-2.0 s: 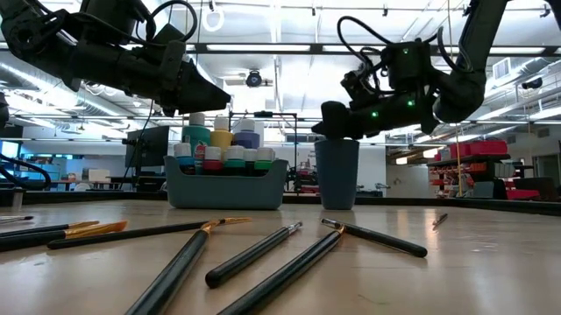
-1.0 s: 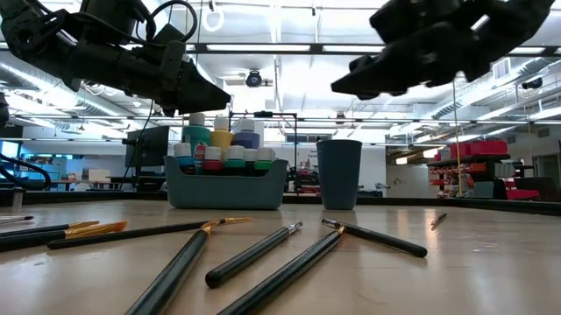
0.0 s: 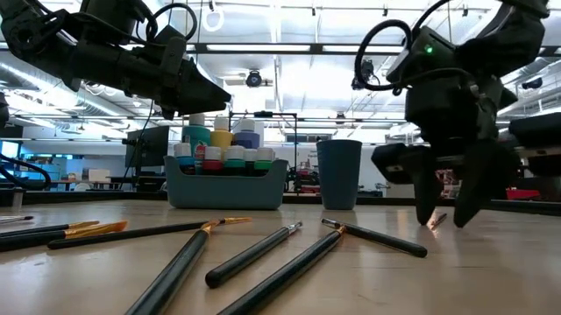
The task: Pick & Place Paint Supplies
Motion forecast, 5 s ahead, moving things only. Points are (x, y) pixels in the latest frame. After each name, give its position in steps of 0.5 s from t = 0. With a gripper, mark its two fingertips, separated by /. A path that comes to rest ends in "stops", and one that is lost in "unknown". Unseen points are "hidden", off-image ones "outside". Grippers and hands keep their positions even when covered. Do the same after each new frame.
thin black paintbrush: (439, 220) hidden (430, 209) (392, 189) (369, 169) (353, 150) (336, 131) (339, 143) (345, 162) (348, 170) (348, 170)
blue plastic cup: (338, 173) (338, 173) (338, 173) (338, 173) (338, 173) (338, 173) (338, 173) (345, 173) (353, 173) stops
robot's left gripper: (226, 106)/(230, 99) (226, 106)/(230, 99) (226, 106)/(230, 99) (226, 106)/(230, 99) (227, 106)/(231, 98) (227, 106)/(231, 98) (227, 105)/(231, 97) (227, 104)/(231, 96) (227, 104)/(231, 96) (227, 104)/(231, 96) (237, 91)/(239, 81)
robot's right gripper: (458, 224)/(424, 222) (437, 231)/(429, 230) (405, 207)/(405, 207) (352, 162)/(352, 162) (312, 110)/(312, 110) (319, 38)/(319, 38) (315, 78)/(315, 78) (315, 117)/(315, 117) (321, 132)/(322, 132) (316, 116)/(319, 116) (309, 78)/(311, 81)

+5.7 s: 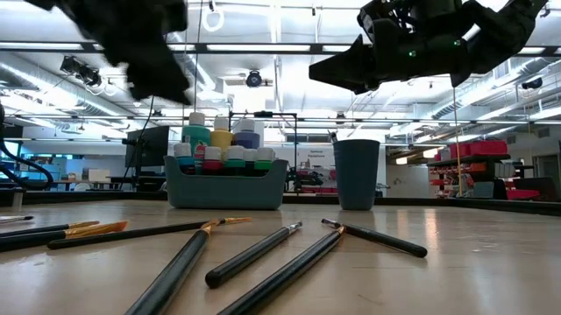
pointed paintbrush with silver ferrule: (9, 220) (9, 220) (9, 220) (9, 220) (9, 220) (9, 220) (9, 220) (12, 219) (32, 212) (149, 153) (237, 96)
black-bristled paintbrush with silver ferrule: hidden hidden hidden (2, 224) (2, 224) (3, 224) (3, 224) (3, 224) (4, 223) (12, 224) (16, 225)
robot's left gripper: (194, 104)/(194, 88) (26, 179)/(39, 170) outside/(12, 224) outside/(11, 220) (30, 219)/(34, 218) (30, 227)/(33, 227) (38, 227)/(47, 225) (45, 226)/(49, 225) (74, 220)/(74, 220) (199, 122)/(200, 122) (264, 40)/(264, 40)
robot's right gripper: (310, 71)/(309, 75) (310, 72)/(309, 77) (310, 73)/(309, 78) (310, 73)/(309, 77) (310, 73)/(309, 77) (310, 73)/(309, 77) (310, 73)/(309, 77) (310, 73)/(309, 77) (310, 73)/(309, 77) (309, 70)/(309, 78) (312, 49)/(308, 64)

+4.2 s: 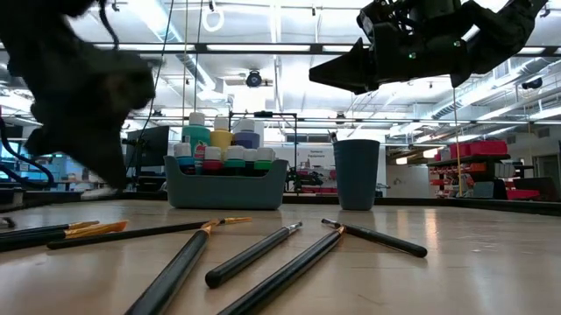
pointed paintbrush with silver ferrule: (63, 199) (206, 123) (258, 77) (262, 66) (266, 55) (267, 51) (274, 50) (308, 58) (352, 84) (353, 129) (350, 159)
robot's left gripper: (125, 191)/(125, 191) (235, 82)/(235, 82) (271, 29)/(271, 29) (274, 10)/(274, 10) (273, 2)/(274, 2) (273, 4)/(273, 4) stops
robot's right gripper: (310, 73)/(309, 77) (310, 65)/(309, 75) (314, 25)/(308, 41) (289, 35)/(288, 50) (260, 35)/(259, 51) (251, 42)/(251, 44) (253, 44)/(253, 46) (291, 44)/(291, 44) (339, 85)/(340, 86) (340, 133)/(341, 134) (338, 139)/(339, 139)

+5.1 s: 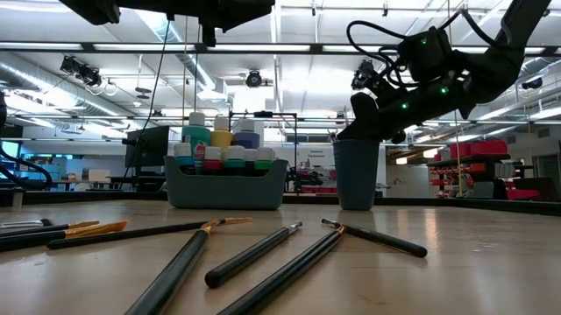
black-bristled paintbrush with silver ferrule: (16, 225) (16, 225) (16, 225) (16, 225) (16, 225) (16, 225) (16, 225) (15, 226) (14, 227) (16, 227) (28, 225)
paintbrush with golden bristles: (37, 230) (37, 230) (37, 230) (37, 230) (37, 230) (37, 230) (37, 230) (37, 230) (37, 230) (37, 230) (49, 231)
robot's left gripper: (271, 9)/(274, 1) (271, 9)/(274, 1) (271, 12)/(274, 5) (264, 62)/(268, 52) (199, 123)/(201, 107) (82, 196)/(85, 183) (53, 226)/(53, 216) (43, 228)/(42, 219) (31, 239)/(25, 231) (46, 247)/(44, 245) (76, 240)/(76, 240)
robot's right gripper: (337, 138)/(339, 138) (334, 132)/(338, 133) (331, 100)/(336, 103) (317, 67)/(321, 72) (316, 61)/(319, 67) (316, 58)/(319, 65) (316, 55)/(318, 61) stops

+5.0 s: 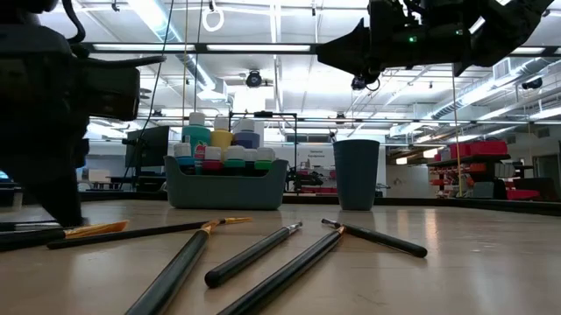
black-bristled paintbrush with silver ferrule: (28, 225) (77, 205) (195, 163) (262, 109) (282, 74) (294, 53) (294, 53) (309, 51) (353, 73) (352, 129) (349, 154)
robot's left gripper: (76, 240)/(76, 240) (158, 196)/(158, 196) (253, 141)/(253, 141) (297, 67)/(297, 67) (306, 25)/(306, 25) (311, 8)/(311, 8) stops
robot's right gripper: (316, 51)/(317, 58) (316, 51)/(317, 58) (323, 72)/(320, 82) (328, 73)/(324, 87) (297, 57)/(295, 72) (277, 43)/(277, 53) (277, 52)/(277, 53) (293, 54)/(293, 56) (341, 83)/(341, 83) (342, 135)/(342, 135) (336, 148)/(337, 148)

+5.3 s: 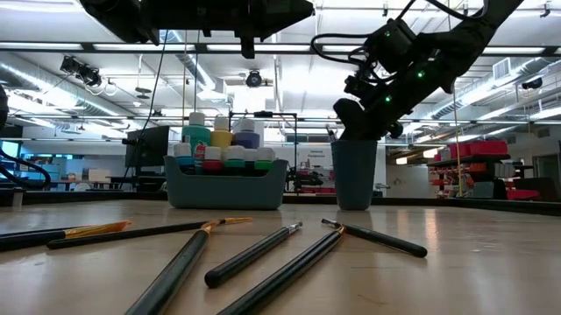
paintbrush with golden bristles: (53, 231) (53, 231) (53, 231) (53, 231) (53, 231) (53, 231) (53, 231) (53, 231) (53, 231) (56, 228) (61, 223)
robot's left gripper: (310, 12)/(312, 8) (310, 9)/(312, 5) (310, 7)/(311, 3) (299, 13)/(300, 10) (275, 58)/(278, 47) (231, 92)/(232, 78) (182, 174)/(185, 165) (134, 207)/(133, 202) (134, 228)/(133, 227) (135, 231)/(135, 231) (170, 203)/(170, 203)
robot's right gripper: (336, 149)/(339, 149) (334, 147)/(339, 147) (333, 139)/(340, 140) (334, 89)/(336, 93) (339, 61)/(335, 70) (346, 48)/(339, 59) stops

